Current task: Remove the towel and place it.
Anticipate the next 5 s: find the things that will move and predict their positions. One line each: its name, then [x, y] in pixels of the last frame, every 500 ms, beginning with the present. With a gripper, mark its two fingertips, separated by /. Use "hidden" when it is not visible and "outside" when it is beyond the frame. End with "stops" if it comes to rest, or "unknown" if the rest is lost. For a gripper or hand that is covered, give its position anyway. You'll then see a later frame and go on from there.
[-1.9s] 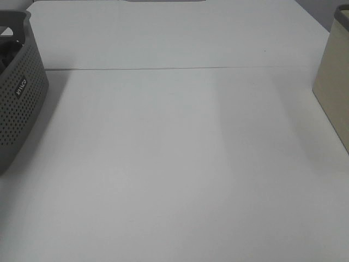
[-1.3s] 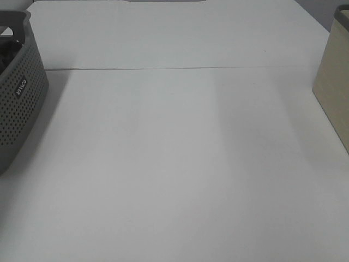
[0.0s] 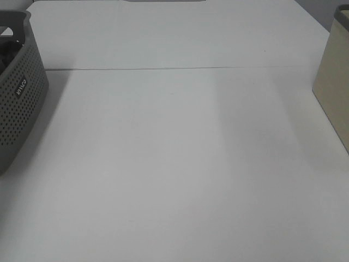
dark grey towel: [8, 54] [8, 54] [8, 51] [24, 42] [63, 31] [82, 44] [90, 46] [93, 47] [96, 50] [98, 52] [102, 48]
right gripper: outside outside outside outside outside outside [282, 64]/[301, 58] [205, 41]/[225, 30] [140, 58]/[159, 45] [134, 62]/[151, 52] [149, 67]/[153, 62]

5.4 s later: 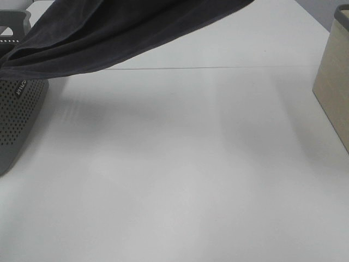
dark grey towel: [104, 32] [124, 40] [198, 46] [198, 46] [157, 40] [170, 38] [159, 40] [162, 40] [168, 39] [166, 39] [158, 42]

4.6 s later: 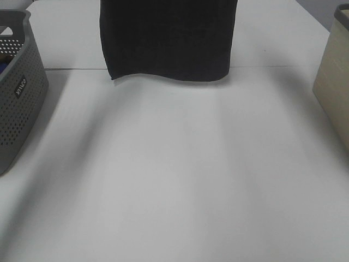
dark grey towel: [168, 38] [156, 43] [160, 41] [166, 44] [171, 43] [176, 42] [177, 41] [166, 57] [164, 98] [171, 149] [168, 194]
left gripper: outside outside outside outside outside outside outside outside outside [41, 136]/[45, 130] [32, 245]/[37, 238]
right gripper: outside outside outside outside outside outside outside outside outside [303, 112]/[299, 105] [306, 219]/[300, 210]

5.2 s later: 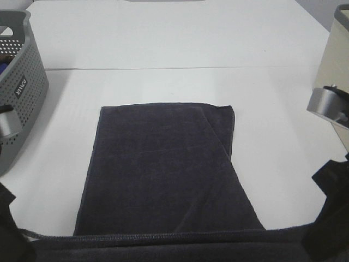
left gripper: [28, 261]/[34, 257] outside outside outside outside outside outside outside outside [86, 203]/[117, 214] [61, 116]/[92, 120]
right gripper: [311, 254]/[304, 245] outside outside outside outside outside outside outside outside [298, 171]/[266, 170] [295, 96]/[265, 88]

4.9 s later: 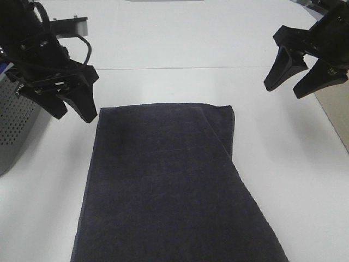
dark grey towel: [169, 193] [169, 193] [169, 193] [169, 193] [169, 193] [169, 193] [170, 192] [171, 192] [173, 189] [178, 178] [183, 168]
left gripper: [60, 117]/[91, 121] [70, 109]/[103, 112] [75, 112]/[104, 111] [80, 114]/[107, 111] [84, 115]/[111, 111] [98, 117]/[125, 114] [110, 118]/[124, 116] [119, 118]/[123, 117] [119, 111]/[123, 110] [120, 88]/[124, 86] [121, 65]/[125, 63]
right gripper: [297, 96]/[268, 88] [281, 93]/[249, 85] [268, 97]/[241, 86] [261, 105]/[237, 93] [257, 116]/[235, 105] [236, 114]/[210, 108] [230, 113]/[217, 111] [228, 112]/[224, 113] [231, 105]/[227, 105] [235, 79]/[231, 79] [239, 54]/[236, 53]

